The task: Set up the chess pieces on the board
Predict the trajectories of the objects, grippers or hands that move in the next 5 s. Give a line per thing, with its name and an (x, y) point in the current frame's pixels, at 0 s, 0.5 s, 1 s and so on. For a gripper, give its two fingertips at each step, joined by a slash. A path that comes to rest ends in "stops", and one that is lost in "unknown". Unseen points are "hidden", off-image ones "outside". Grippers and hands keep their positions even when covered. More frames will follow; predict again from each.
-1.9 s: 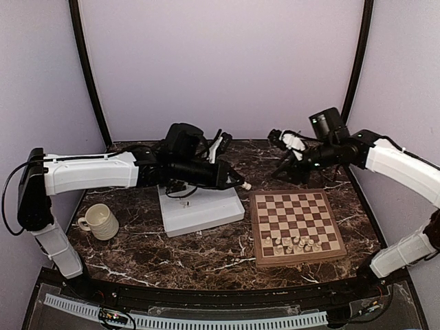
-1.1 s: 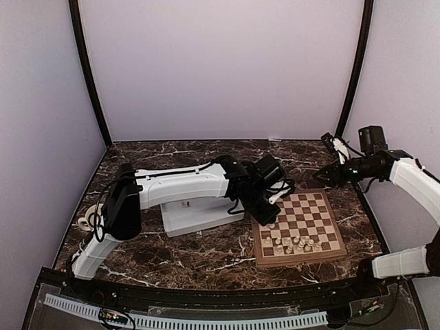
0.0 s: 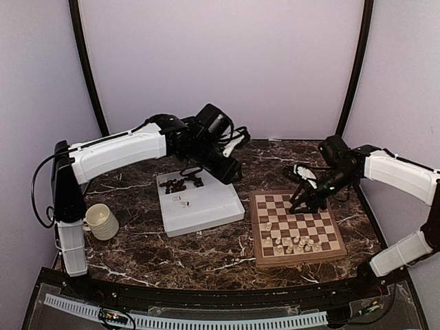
white chess piece: (268, 225) (268, 225) (268, 227) (288, 225) (319, 226) (329, 244) stops
robot's left gripper: (231, 173)/(242, 180) (193, 179)/(203, 183) (196, 176)/(206, 179) (196, 176)/(206, 179) (196, 176)/(206, 179) (196, 176)/(206, 179) (197, 176)/(207, 179) (197, 177)/(207, 180) (193, 174)/(203, 178) (178, 190)/(189, 190) (184, 205)/(194, 201)
robot's right gripper: (291, 212)/(292, 202) (272, 224)/(272, 214) (269, 227)/(268, 222) (274, 217)/(274, 216) (322, 223)/(322, 221) (331, 241)/(331, 239) (328, 241)/(328, 240) (327, 243)/(327, 238) (328, 234)/(328, 224) (310, 210)/(311, 201) (304, 211)/(304, 203)

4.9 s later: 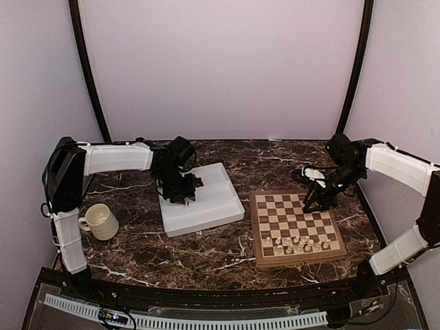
white chess pawn: (184, 203) (186, 204) (184, 200) (184, 200) hidden (192, 199) (193, 198) hidden hidden (213, 173) (218, 175)
white chess pawn: (186, 205) (186, 205) (183, 202) (183, 202) hidden (194, 201) stops
robot's left gripper: (184, 202)/(194, 199) (182, 208)/(192, 204) (179, 198)/(188, 194) (179, 197)/(189, 194) (182, 203)/(189, 201) (190, 198)/(195, 197) (191, 196)/(195, 196) (191, 192)/(195, 194) (204, 181)/(207, 183) (211, 177)/(213, 181) (217, 177)/(219, 181)
robot's right gripper: (305, 211)/(305, 203) (302, 213)/(302, 205) (302, 213)/(302, 206) (302, 214)/(302, 206) (302, 214)/(302, 206) (302, 215)/(302, 207) (300, 216)/(300, 209) (285, 195)/(285, 190) (244, 173)/(246, 172) (225, 169)/(227, 172) (221, 170)/(221, 174)

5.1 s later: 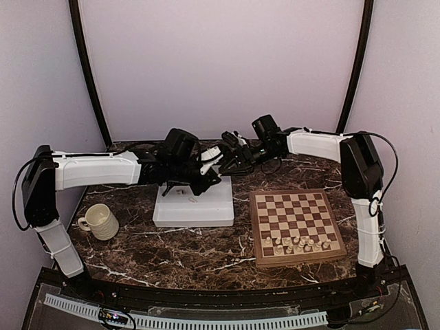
white chess pawn: (219, 175) (221, 176) (227, 177) (274, 198) (304, 223) (316, 226) (316, 236) stops
robot's left gripper: (217, 177)/(219, 181) (217, 177)/(220, 181) (208, 173)/(214, 182) (186, 166)/(197, 174) (187, 165)/(197, 173) (189, 168)/(199, 175) (189, 169)/(199, 177) stops
robot's right gripper: (220, 171)/(221, 175) (220, 175)/(220, 176) (227, 174)/(228, 174) (283, 189)/(284, 187) (304, 222)/(304, 220) (317, 227)/(318, 225) (317, 234)/(317, 232) (315, 238)/(315, 236) stops

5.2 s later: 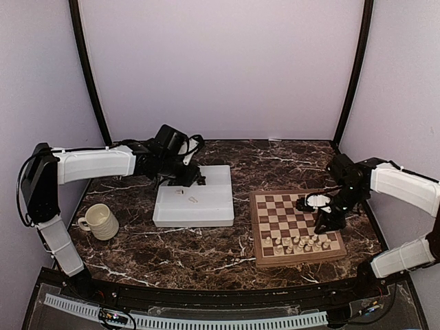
white chess pawn: (193, 200) (193, 200) (193, 200) (193, 200) (193, 200) (193, 200) hidden hidden hidden hidden (230, 172)
robot's left gripper: (188, 169)/(199, 176) (172, 175)/(182, 176) (175, 188)/(182, 192) (175, 181)/(182, 182) (187, 190)/(192, 195) (186, 195)/(189, 202) (193, 197)/(195, 204) (193, 200)/(194, 205) (193, 199)/(194, 203) (198, 174)/(200, 177) (219, 171)/(221, 174)
robot's right gripper: (316, 232)/(316, 225) (311, 214)/(311, 207) (306, 214)/(307, 207) (304, 214)/(304, 207) (304, 214)/(304, 207) (303, 215)/(303, 208) (303, 216)/(303, 209) (302, 217)/(302, 210) (301, 216)/(301, 210) (280, 188)/(281, 183) (241, 173)/(242, 173)

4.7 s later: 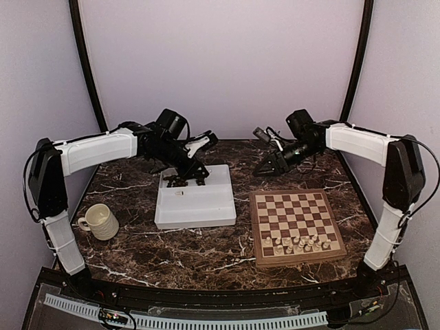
white chess pawn: hidden (230, 172) (230, 172) (233, 173) (277, 186) (320, 213) (329, 234) (324, 234) (324, 237) stops
robot's left gripper: (206, 173)/(208, 176) (226, 173)/(228, 177) (226, 174)/(228, 177) (222, 170)/(228, 180) (199, 162)/(212, 177) (185, 164)/(200, 178) (183, 159)/(200, 173) stops
robot's right gripper: (254, 174)/(255, 172) (232, 170)/(233, 173) (229, 172)/(229, 174) (232, 174)/(232, 174) (282, 178)/(283, 176) (330, 213)/(331, 211) (331, 232)/(332, 230) (326, 234)/(326, 231) (325, 236)/(325, 233) stops

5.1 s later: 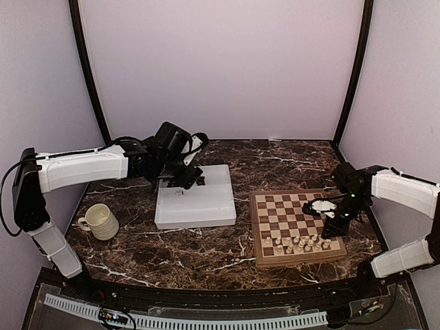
robot's left gripper: (183, 161)/(199, 175) (170, 165)/(191, 172) (172, 193)/(185, 189) (176, 197)/(184, 191) (177, 195)/(185, 188) (175, 196)/(182, 189) (174, 196)/(180, 190) (174, 196)/(178, 192) (172, 194)/(175, 191) (172, 194)/(175, 192) (177, 189)/(181, 188)
robot's right gripper: (323, 237)/(324, 233) (324, 220)/(326, 214) (311, 213)/(313, 206) (306, 211)/(307, 205) (305, 214)/(306, 208) (304, 214)/(305, 207) (304, 214)/(305, 208) (304, 215)/(305, 209) (304, 215)/(305, 209) (303, 215)/(304, 209) (292, 200)/(293, 195)

